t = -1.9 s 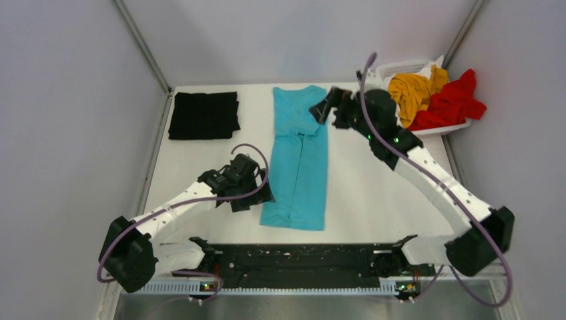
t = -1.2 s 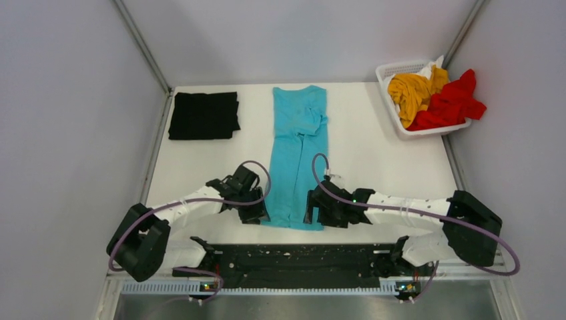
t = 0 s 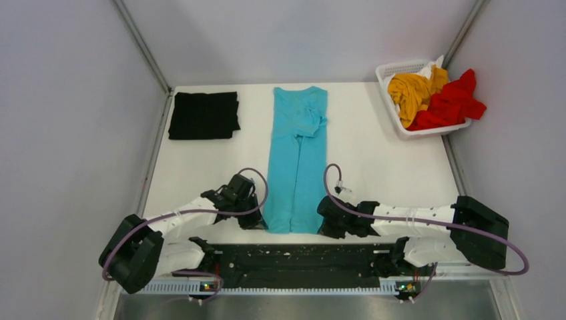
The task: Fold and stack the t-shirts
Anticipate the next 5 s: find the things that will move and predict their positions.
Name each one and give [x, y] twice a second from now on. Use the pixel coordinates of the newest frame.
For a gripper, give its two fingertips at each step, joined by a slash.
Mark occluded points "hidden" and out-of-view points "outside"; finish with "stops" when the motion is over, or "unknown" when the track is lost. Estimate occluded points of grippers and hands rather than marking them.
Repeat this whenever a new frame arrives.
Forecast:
turquoise t-shirt: [297, 161] [297, 165] [298, 153] [299, 143] stops
robot's left gripper: [267, 228]/[267, 228] [264, 230]/[264, 230] [282, 191]/[282, 191] [277, 157]/[277, 157] [274, 144]/[274, 144] [276, 144]/[276, 144] [269, 142]/[284, 134] [256, 158]/[275, 148] [263, 181]/[275, 174] [272, 182]/[272, 182] [274, 181]/[274, 181]
robot's right gripper: [320, 232]/[320, 232] [322, 233]/[322, 234] [317, 195]/[318, 196] [323, 164]/[323, 164] [321, 144]/[321, 144] [324, 144]/[324, 144] [315, 139]/[329, 143] [317, 150]/[338, 155] [319, 176]/[335, 183] [318, 177]/[330, 183] [320, 180]/[324, 182]

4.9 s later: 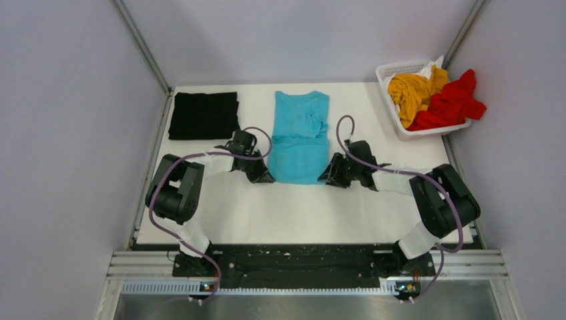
turquoise t-shirt: [299, 138] [302, 142] [306, 163] [307, 152] [305, 147] [304, 142] [306, 137] [307, 138] [308, 138] [303, 144] [292, 158]
robot's left gripper: [274, 181]/[274, 181] [273, 185]/[273, 185] [275, 196]/[275, 196] [280, 151]/[280, 151] [280, 121]/[280, 121] [282, 112]/[282, 112] [286, 110]/[286, 110] [280, 112]/[297, 105] [288, 121]/[304, 114] [287, 146]/[302, 138] [274, 172]/[291, 165]
robot's right gripper: [319, 179]/[325, 182] [323, 188]/[323, 188] [327, 205]/[327, 205] [333, 171]/[333, 171] [332, 147]/[332, 147] [335, 135]/[335, 135] [336, 126]/[336, 126] [335, 116]/[348, 127] [312, 124]/[324, 134] [310, 153]/[322, 163] [317, 168]/[332, 177]

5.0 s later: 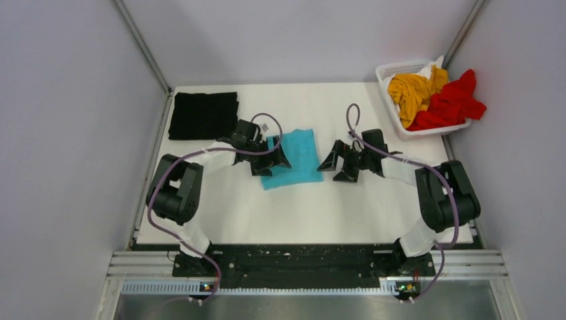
turquoise t-shirt: [291, 159] [291, 159] [292, 158] [286, 154] [259, 136] [237, 117] [229, 112] [222, 106] [214, 105] [207, 111] [203, 111]
robot's left gripper: [272, 173]/[290, 166] [253, 165]/[271, 157] [267, 161]/[273, 158] [269, 152]/[269, 152] [238, 119]/[238, 119] [222, 99]/[222, 99] [217, 85]/[217, 85] [210, 81]/[210, 81] [201, 92]/[201, 92] [186, 104]/[191, 104] [171, 104]/[194, 99]
robot's right gripper: [318, 169]/[332, 178] [330, 153]/[349, 159] [336, 155]/[356, 161] [340, 154]/[360, 160] [341, 153]/[362, 159] [343, 151]/[364, 156] [346, 150]/[367, 155] [348, 150]/[369, 155] [350, 150]/[372, 155] stops

